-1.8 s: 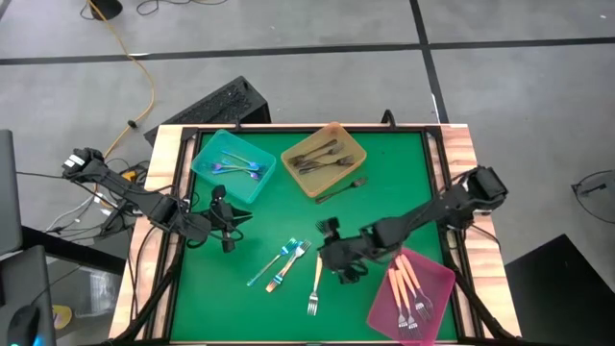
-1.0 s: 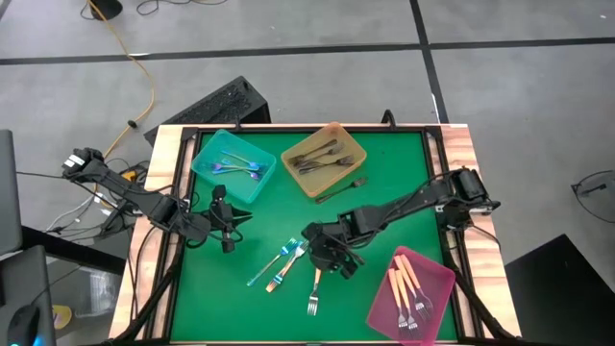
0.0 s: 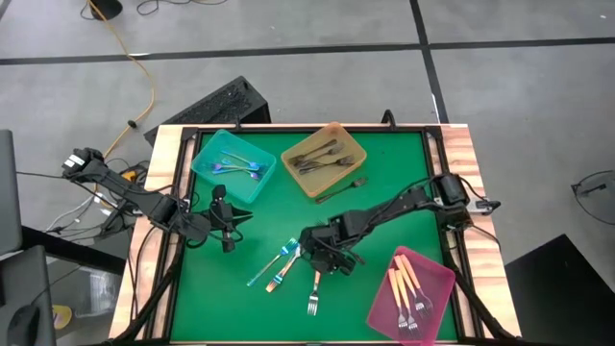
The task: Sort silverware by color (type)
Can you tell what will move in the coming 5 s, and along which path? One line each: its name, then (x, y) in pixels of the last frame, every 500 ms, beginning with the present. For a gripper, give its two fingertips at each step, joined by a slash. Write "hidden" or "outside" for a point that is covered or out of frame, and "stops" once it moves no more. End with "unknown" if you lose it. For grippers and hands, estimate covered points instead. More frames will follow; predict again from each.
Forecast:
wooden-handled fork: (316, 284) (316, 284) (316, 284) (314, 276) (311, 268) (317, 261) (335, 256) (360, 255) (409, 270) (418, 281) (424, 292)
robot's right gripper: (322, 269)/(311, 261) (326, 269)/(315, 262) (323, 266)/(315, 260) (323, 265)/(319, 262) (319, 264)/(317, 259) (328, 252)/(325, 247) (345, 246)/(346, 241) (376, 268)/(379, 263) (421, 284)/(425, 281) (431, 299)/(436, 296) (436, 306)/(442, 303)

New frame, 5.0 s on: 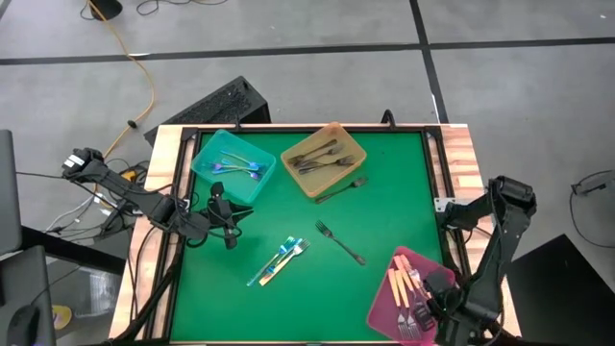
wooden-handled fork: (424, 292) (418, 292) (411, 291) (408, 292) (406, 291) (406, 293) stops
robot's right gripper: (436, 306)/(442, 303) (426, 302)/(432, 300) (418, 301)/(424, 299) (414, 306)/(419, 304) (411, 304)/(418, 301) (411, 307)/(417, 305) (409, 308)/(416, 305) (408, 309)/(417, 304) (405, 307)/(414, 301) (402, 295)/(410, 287) (352, 257)/(356, 247)

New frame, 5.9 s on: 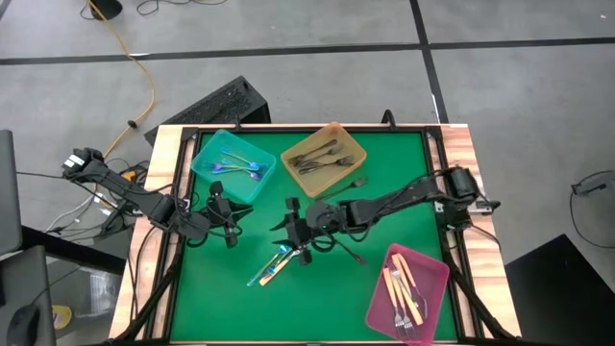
robot's right gripper: (272, 242)/(270, 231) (270, 255)/(265, 246) (282, 262)/(277, 254) (282, 257)/(278, 249) (283, 262)/(279, 255) (284, 249)/(281, 242) (282, 251)/(279, 245) (280, 254)/(277, 247) (280, 262)/(276, 256) (279, 263)/(276, 257) (275, 258)/(271, 252)

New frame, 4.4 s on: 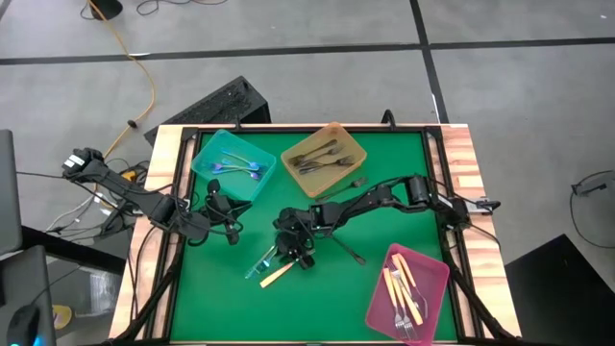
iridescent blue fork: (276, 253) (276, 253) (276, 254) (275, 253) (276, 251) (278, 246) (277, 230) (271, 207) (263, 185) (252, 164) (246, 151)
robot's right gripper: (279, 263)/(276, 257) (276, 261)/(272, 255) (276, 259)/(272, 253) (276, 256)/(274, 252) (276, 253)/(276, 253) (274, 251)/(274, 251) (268, 235)/(268, 235) (265, 208)/(265, 207) (254, 190)/(254, 189) (248, 162)/(248, 161) (247, 145)/(248, 145)

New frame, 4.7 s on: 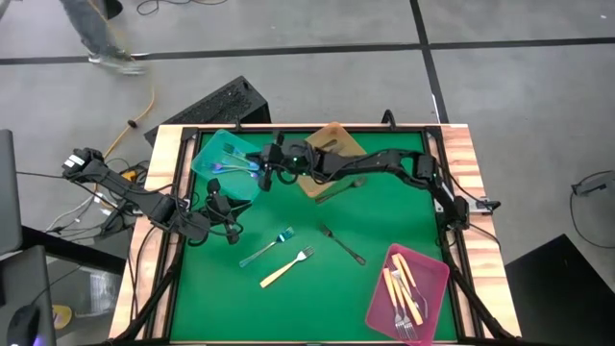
robot's right gripper: (246, 156)/(247, 156) (246, 145)/(246, 144) (236, 147)/(236, 146) (238, 150)/(238, 150) (241, 153)/(241, 152) (244, 148)/(245, 147) (248, 146)/(249, 146) (249, 151)/(250, 150) (248, 151)/(249, 149) (248, 152)/(249, 150) (271, 126)/(272, 124)

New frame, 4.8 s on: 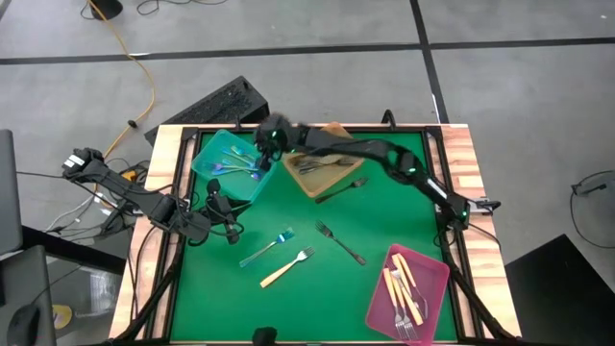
black fork: (340, 243) (340, 243) (340, 243) (340, 243) (340, 243) (340, 243) (340, 243) (342, 241) (342, 240) (338, 221) (332, 191)
robot's right gripper: (252, 144)/(253, 142) (312, 111)/(313, 108) (366, 153)/(368, 150) (365, 222)/(367, 220) (342, 242)/(346, 235) (332, 242)/(338, 232) (332, 241)/(338, 232) (337, 238)/(340, 233) (338, 236)/(338, 235) (326, 235)/(326, 234) (316, 199)/(317, 199)

